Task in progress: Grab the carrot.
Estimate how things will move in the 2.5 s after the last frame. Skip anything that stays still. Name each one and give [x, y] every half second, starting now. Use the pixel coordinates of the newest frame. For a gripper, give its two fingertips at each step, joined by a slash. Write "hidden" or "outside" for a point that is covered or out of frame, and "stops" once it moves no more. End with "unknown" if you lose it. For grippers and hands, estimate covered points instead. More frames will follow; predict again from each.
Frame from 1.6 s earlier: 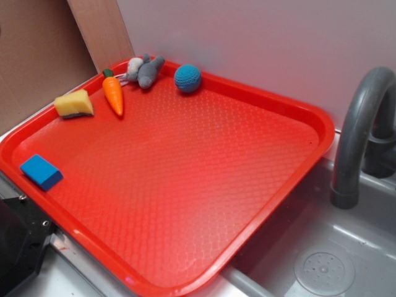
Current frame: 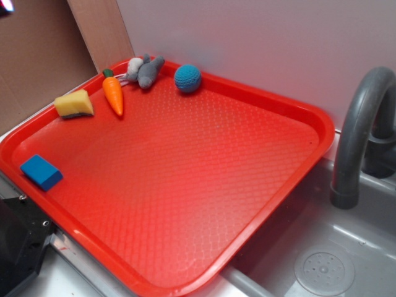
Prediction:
robot's right gripper: [2, 17]/outside [67, 69]/[105, 45] [88, 78]/[125, 60] [82, 91]/[118, 79] [91, 99]/[126, 89] [96, 99]/[121, 92]

